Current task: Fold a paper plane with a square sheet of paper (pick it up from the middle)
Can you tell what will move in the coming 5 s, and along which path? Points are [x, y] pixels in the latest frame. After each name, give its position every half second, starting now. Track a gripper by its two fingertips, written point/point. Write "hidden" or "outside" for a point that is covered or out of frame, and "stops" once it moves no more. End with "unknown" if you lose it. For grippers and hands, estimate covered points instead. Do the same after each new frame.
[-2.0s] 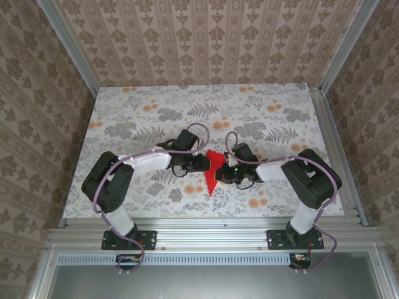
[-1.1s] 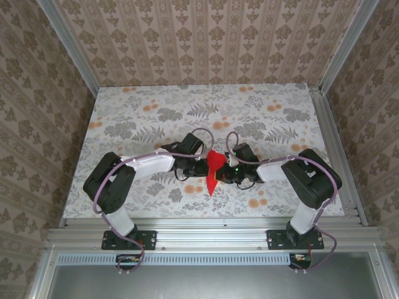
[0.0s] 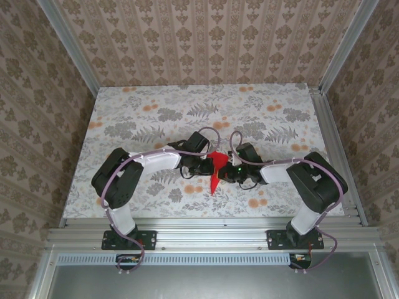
robot's left gripper: [211, 173]/[212, 173] [211, 173]/[212, 173] [214, 172]/[215, 172] [216, 174]/[217, 174] [217, 174]/[218, 175] [216, 176]/[218, 177] [217, 176]/[222, 176] stops
robot's right gripper: [217, 176]/[217, 177] [220, 178]/[220, 178] [220, 179]/[220, 179] [220, 179]/[220, 179] [220, 179]/[220, 179] [223, 177]/[223, 177] [225, 171]/[226, 171] stops

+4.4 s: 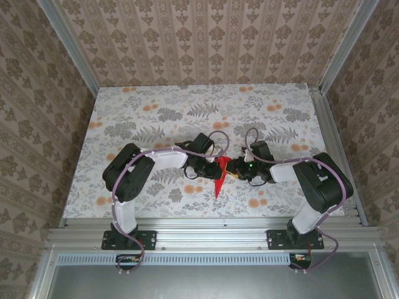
robot's left gripper: [219, 178]/[220, 178] [219, 178]/[221, 178] [219, 178]/[221, 178] [218, 175]/[223, 176] [212, 186]/[220, 189] [211, 189]/[216, 191] [210, 189]/[215, 191] [210, 189]/[214, 191] [209, 187]/[214, 191] [210, 184]/[217, 189] [207, 181]/[211, 182]

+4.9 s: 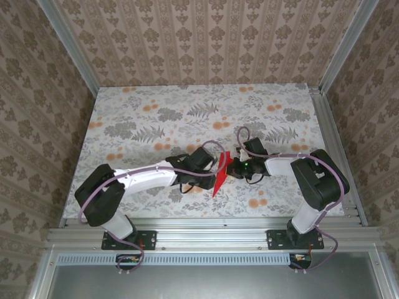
robot's left gripper: [207, 181]/[212, 182] [216, 182]/[217, 183] [214, 180]/[215, 180] [214, 182]/[215, 182] [215, 182]/[217, 182] [208, 182]/[212, 183] [209, 183]/[211, 184] stops

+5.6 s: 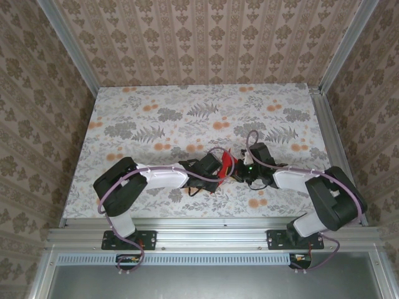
robot's left gripper: [212, 184]/[214, 184] [212, 184]/[214, 185] [212, 184]/[214, 185] [212, 185]/[214, 186] [210, 190]/[213, 192] [208, 196]/[210, 198] [208, 183]/[210, 184] [213, 190]/[215, 191] stops
robot's right gripper: [225, 174]/[226, 174] [221, 175]/[222, 175] [222, 176]/[223, 176] [222, 176]/[223, 176] [222, 176]/[223, 176] [222, 176]/[223, 176] [222, 176]/[223, 176] [222, 176]/[223, 176] [224, 174]/[225, 175] [217, 172]/[218, 172] [217, 175]/[217, 176]

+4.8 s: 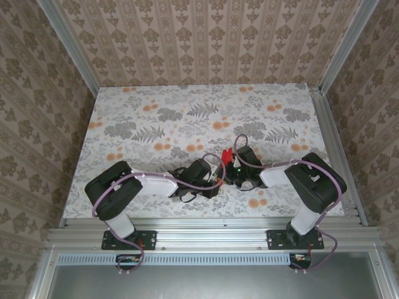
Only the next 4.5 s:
robot's left gripper: [215, 190]/[216, 190] [214, 188]/[215, 189] [213, 187]/[214, 187] [212, 187]/[213, 187] [211, 186]/[212, 187] [210, 187]/[211, 188] [210, 188]/[211, 189] [206, 185]/[213, 189] [211, 176]/[219, 180] [210, 177]/[213, 179]
robot's right gripper: [217, 177]/[217, 177] [218, 173]/[218, 173] [219, 168]/[219, 168] [222, 161]/[222, 161] [222, 155]/[223, 155] [227, 144]/[227, 145] [234, 141]/[235, 142] [237, 160]/[241, 163] [238, 163]/[242, 168] [237, 165]/[242, 170]

